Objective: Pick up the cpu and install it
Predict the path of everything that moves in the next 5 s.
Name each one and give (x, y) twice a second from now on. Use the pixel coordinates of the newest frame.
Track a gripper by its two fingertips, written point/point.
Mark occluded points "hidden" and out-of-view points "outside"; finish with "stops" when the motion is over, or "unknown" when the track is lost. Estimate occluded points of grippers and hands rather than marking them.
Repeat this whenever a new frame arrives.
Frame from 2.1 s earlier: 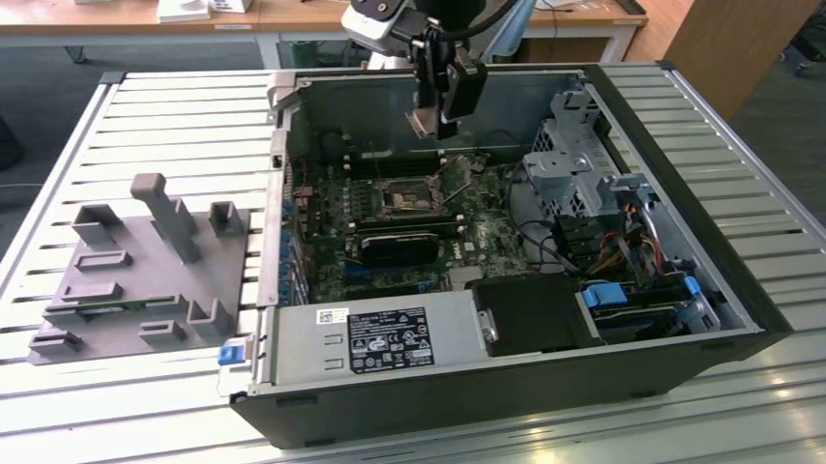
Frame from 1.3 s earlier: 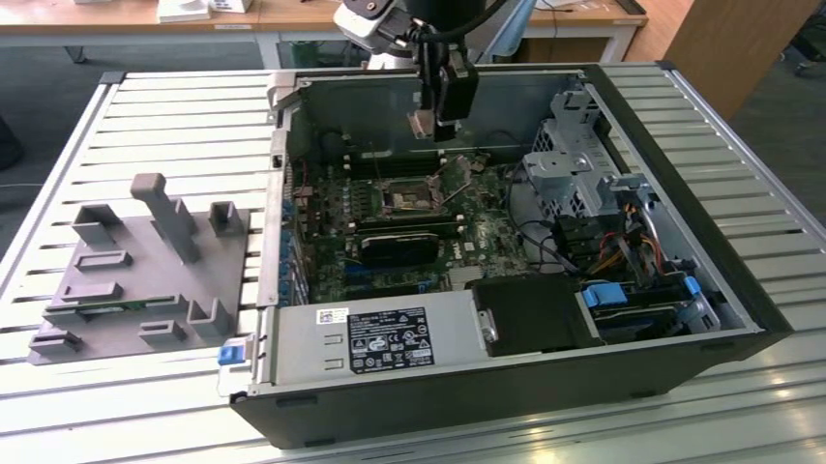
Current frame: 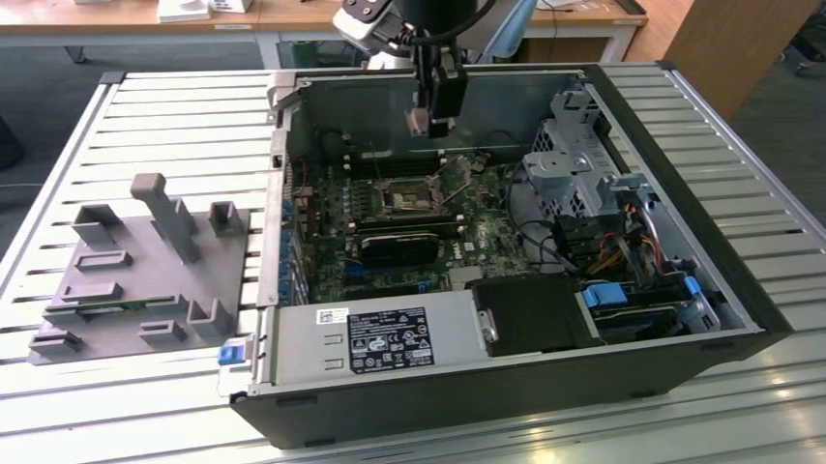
square silver CPU chip: (426, 121) (425, 124) (425, 127) (425, 130) (424, 132) (423, 133) (421, 137) (420, 140) (419, 143) (418, 147) (418, 151)
gripper: (435, 151)/(427, 126) (435, 156)/(426, 131) (433, 159)/(425, 134) (432, 160)/(425, 135) (432, 160)/(424, 136) (431, 161)/(423, 137) (429, 164)/(422, 140) (427, 169)/(421, 145) (426, 171)/(420, 147) (425, 173)/(419, 149) (425, 178)/(419, 154)

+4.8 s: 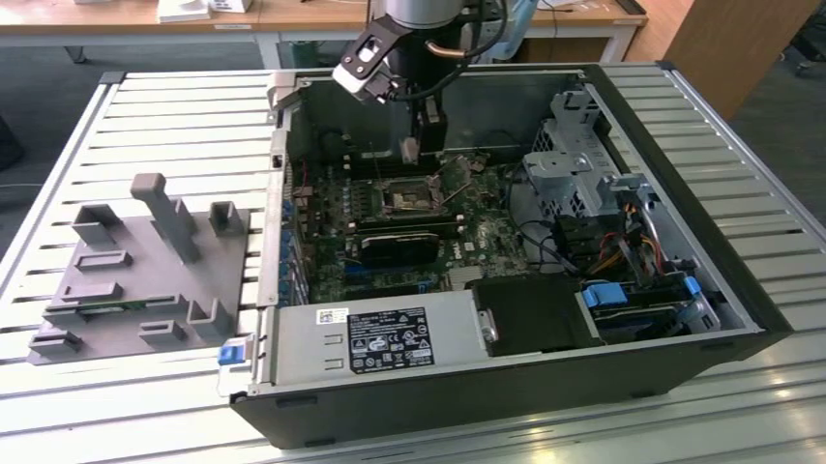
square silver CPU chip: (418, 150) (417, 152) (417, 156) (416, 160) (415, 163) (414, 166) (413, 169) (412, 173) (411, 177) stops
gripper: (425, 176)/(419, 152) (425, 180)/(419, 156) (424, 181)/(418, 158) (423, 185)/(417, 162) (422, 188)/(416, 164) (421, 190)/(415, 167) (419, 194)/(413, 171) (417, 197)/(412, 174) (417, 201)/(411, 178) stops

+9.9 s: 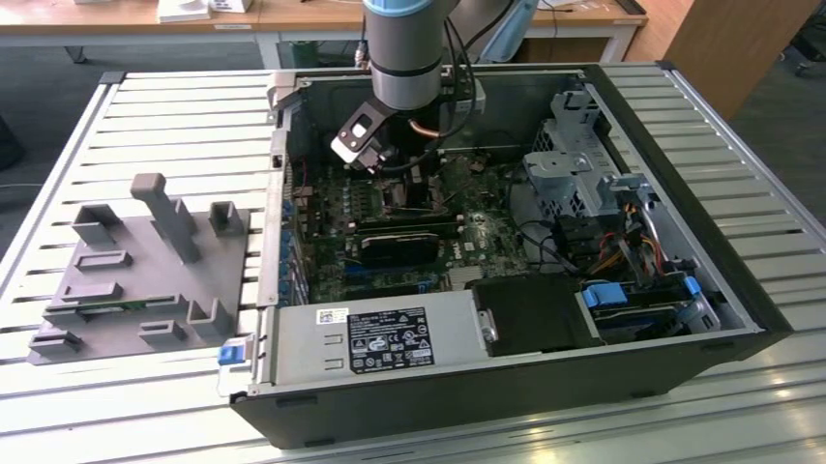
gripper: (413, 217)/(409, 195) (413, 217)/(409, 195) (413, 218)/(409, 195) (414, 219)/(408, 193) (413, 218)/(408, 192) (413, 218)/(408, 192) (413, 216)/(408, 190) (414, 213)/(408, 188) (413, 206)/(410, 192) (412, 199)/(411, 195) (412, 195)/(411, 195)

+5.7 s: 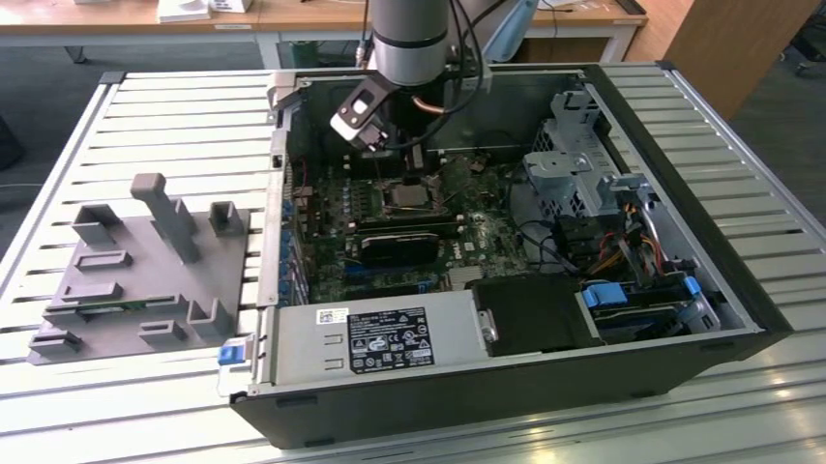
gripper: (412, 193)/(412, 193) (412, 190)/(412, 190) (412, 186)/(412, 185) (412, 180)/(412, 179) (412, 175)/(412, 175) (413, 180)/(413, 180) (421, 180)/(421, 180) (430, 180)/(430, 179) (437, 179)/(437, 179) (440, 178)/(440, 178) (444, 176)/(444, 176)

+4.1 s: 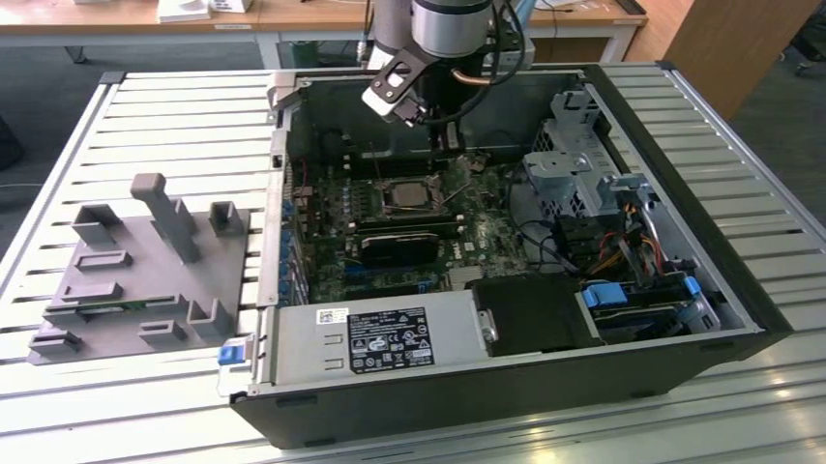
gripper: (438, 179)/(438, 179) (441, 178)/(441, 177) (445, 176)/(445, 176) (451, 175)/(451, 174) (456, 174)/(456, 173) (461, 173)/(461, 173) (464, 173)/(463, 173) (468, 173)/(468, 172) (471, 172)/(471, 172) stops

